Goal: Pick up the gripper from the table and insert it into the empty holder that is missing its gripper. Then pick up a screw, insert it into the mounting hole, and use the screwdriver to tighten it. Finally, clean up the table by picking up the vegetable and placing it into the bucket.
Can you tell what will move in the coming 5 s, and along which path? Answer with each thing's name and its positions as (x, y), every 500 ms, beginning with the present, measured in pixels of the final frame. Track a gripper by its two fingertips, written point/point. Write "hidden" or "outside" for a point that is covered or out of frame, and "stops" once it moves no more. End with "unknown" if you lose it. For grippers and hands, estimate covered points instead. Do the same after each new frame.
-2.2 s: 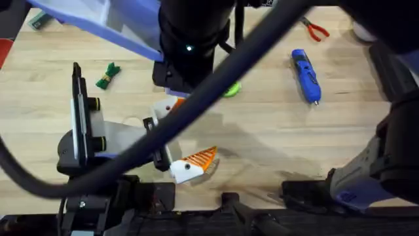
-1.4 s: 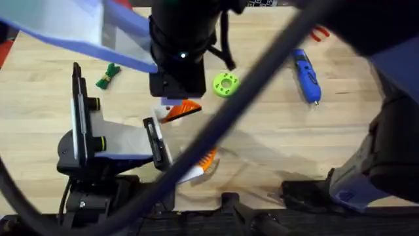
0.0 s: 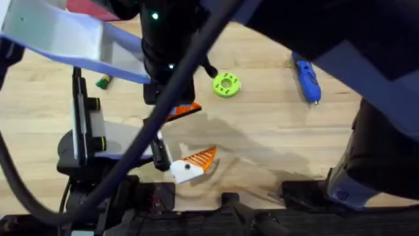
robot's right gripper: (166, 102)/(166, 102) (167, 104)/(167, 104) (164, 103)/(164, 103) (164, 104)/(164, 104) (163, 107)/(163, 103) (155, 99)/(167, 56) (202, 34)/(232, 12) (232, 36)/(265, 23) (303, 45)/(343, 41) (313, 53)/(354, 48) (313, 54)/(354, 49)

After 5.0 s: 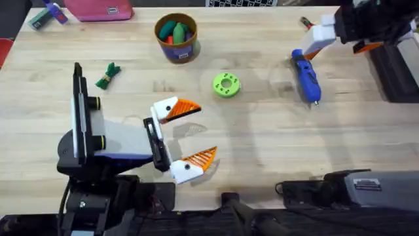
blue electric screwdriver: (306, 76) (306, 76) (306, 76) (306, 76) (306, 76) (306, 76) (312, 59) (326, 29) (289, 1) (229, 1) (200, 22)
small black screw: (168, 108) (171, 117) (174, 125) stops
robot's left gripper: (203, 111)/(218, 147) (210, 128)/(210, 128) (210, 128)/(210, 128) (209, 125)/(209, 125) stops
robot's right gripper: (313, 54)/(354, 49) (313, 53)/(354, 48) (307, 54)/(340, 54) (298, 63)/(327, 59) (290, 67)/(316, 64) (297, 69)/(306, 68) (302, 72)/(302, 72) (328, 4)/(328, 4) outside outside outside

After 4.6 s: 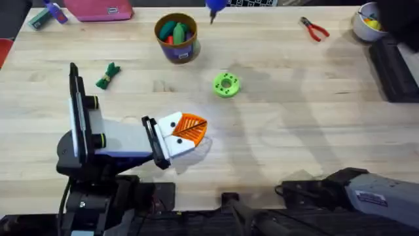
blue electric screwdriver: (217, 1) (196, 28) (178, 37) (156, 50) (143, 57) (141, 58) (144, 62) (145, 65) (144, 65) (163, 60) (214, 47)
robot's right gripper: outside outside (155, 7)/(155, 7) (135, 38)/(135, 38) (124, 57)/(124, 57) (124, 58)/(124, 58) (126, 61)/(126, 61) (129, 66)/(129, 66) (130, 69)/(130, 69) (102, 33)/(102, 33) (151, 12)/(151, 12)

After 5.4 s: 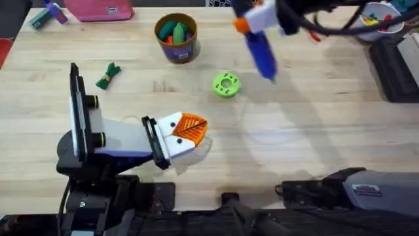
blue electric screwdriver: (255, 36) (275, 59) (283, 81) stops
small black screw: (173, 125) (173, 125) (173, 125) (173, 125) (160, 109) (151, 97) hidden hidden hidden hidden hidden
robot's left gripper: (208, 124)/(208, 124) (208, 124)/(208, 124) (208, 124)/(208, 124) (208, 124)/(208, 124) (200, 107)/(216, 141) (175, 90)/(202, 111) (113, 57)/(156, 67) (49, 27)/(102, 35) (76, 61)/(108, 68) (95, 78)/(119, 84) (109, 79)/(109, 79)
robot's right gripper: (240, 21)/(240, 21) (273, 61)/(273, 61) (270, 79)/(270, 79) (269, 83)/(277, 59) (272, 33)/(302, 10) (302, 25)/(345, 9) (295, 91)/(329, 82) (289, 100)/(322, 91) stops

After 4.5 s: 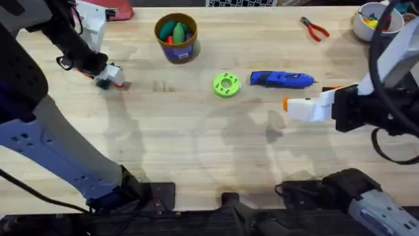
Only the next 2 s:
green toy vegetable bundle: (108, 76) (107, 72) (123, 60) (149, 43) (171, 29)
robot's left gripper: (95, 78)/(119, 84) (109, 79)/(109, 79) (96, 34)/(96, 34) (165, 0)/(165, 0) (168, 18)/(172, 19)

